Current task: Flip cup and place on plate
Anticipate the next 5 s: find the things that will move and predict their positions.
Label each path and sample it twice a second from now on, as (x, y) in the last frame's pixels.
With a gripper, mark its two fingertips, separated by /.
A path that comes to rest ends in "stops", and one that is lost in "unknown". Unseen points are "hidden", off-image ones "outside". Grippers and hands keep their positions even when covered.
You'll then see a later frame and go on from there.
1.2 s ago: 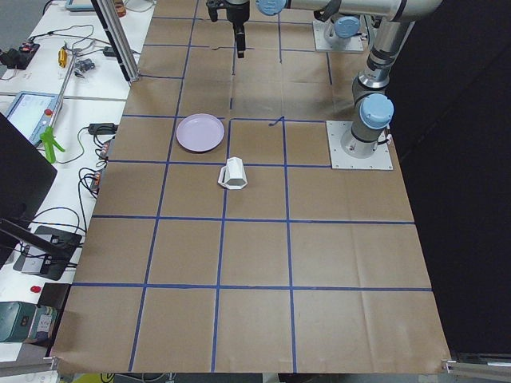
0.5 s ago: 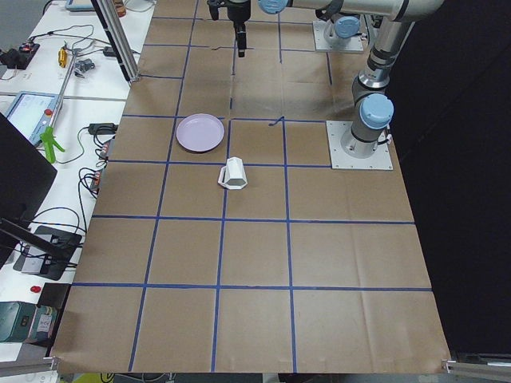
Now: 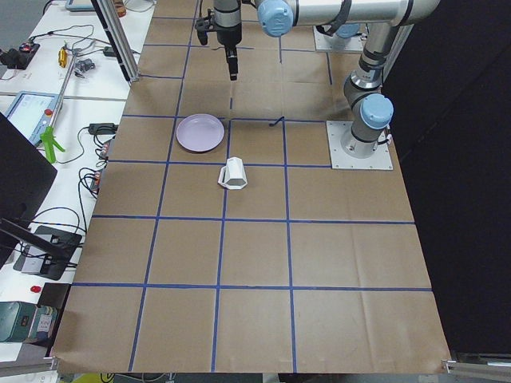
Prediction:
white faceted cup: (233, 174) (233, 174) (233, 174) (233, 174) (233, 174) (233, 174) (233, 174) (233, 172) (233, 152) (233, 131) (229, 114)
black robot gripper: (234, 81)/(234, 72) (235, 104)/(235, 103) (235, 128)/(235, 134) (236, 152)/(236, 166) (237, 162)/(237, 176) (238, 168)/(238, 181) (235, 167)/(235, 175) (233, 163)/(233, 167) (232, 141)/(232, 145) (232, 118)/(232, 122) (228, 100)/(228, 104)

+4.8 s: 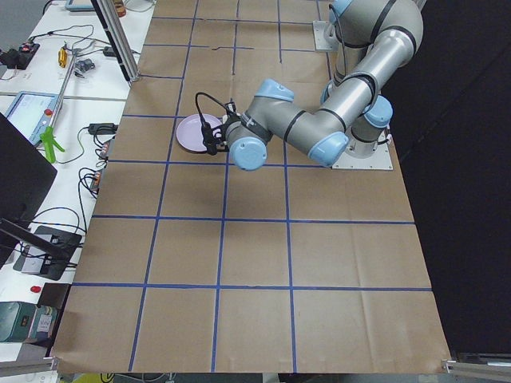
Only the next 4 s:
white faceted cup: (232, 117) (221, 108) (210, 98) (204, 107) (204, 119) (205, 122) stops
black robot gripper: (232, 102)/(232, 107) (220, 96)/(220, 97) (209, 90)/(209, 88) (204, 99)/(204, 96) (203, 112)/(203, 107) (202, 118)/(203, 110) (209, 110)/(209, 101) (224, 87)/(224, 79) (239, 64)/(238, 57)

